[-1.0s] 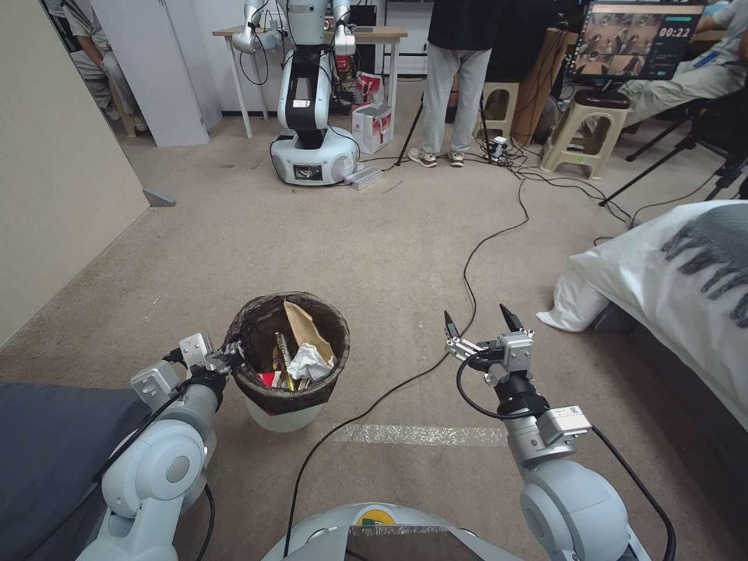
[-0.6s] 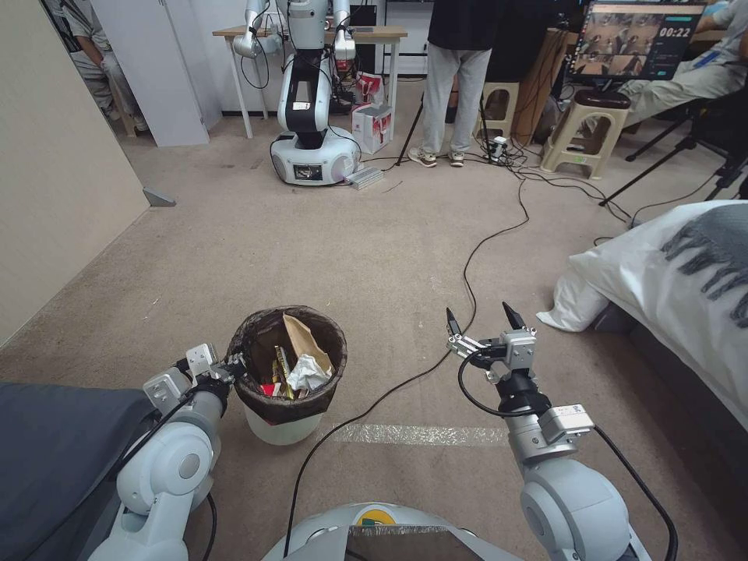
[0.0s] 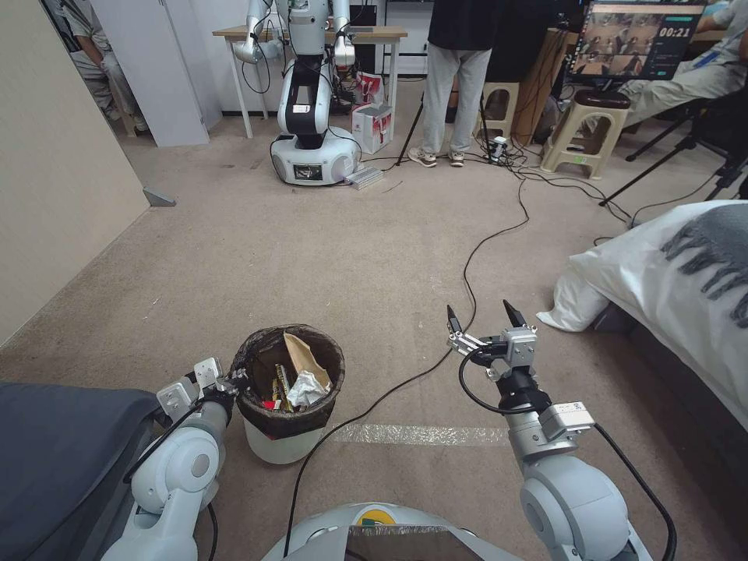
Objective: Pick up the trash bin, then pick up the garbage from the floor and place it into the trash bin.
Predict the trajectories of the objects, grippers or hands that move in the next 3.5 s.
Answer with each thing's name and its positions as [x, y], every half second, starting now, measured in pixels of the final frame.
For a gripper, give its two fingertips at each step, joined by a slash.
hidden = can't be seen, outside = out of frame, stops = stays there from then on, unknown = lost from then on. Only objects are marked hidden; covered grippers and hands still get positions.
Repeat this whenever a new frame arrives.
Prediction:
white trash bin with black liner: [286, 393] [283, 396] [280, 400] [276, 402] [269, 402] stops
robot's left gripper: [243, 364]/[246, 362] [240, 371]/[243, 369] [236, 379]/[239, 378] [220, 380]/[241, 372] [196, 373]/[244, 357] [178, 338]/[236, 330] [190, 339]/[251, 340] [181, 353]/[246, 351]
robot's right gripper: [503, 303]/[450, 308] [503, 304]/[450, 308] [502, 304]/[450, 309] [500, 302]/[448, 307] [501, 301]/[449, 306] [511, 303]/[457, 306] [541, 316]/[483, 316] [556, 338]/[494, 336]

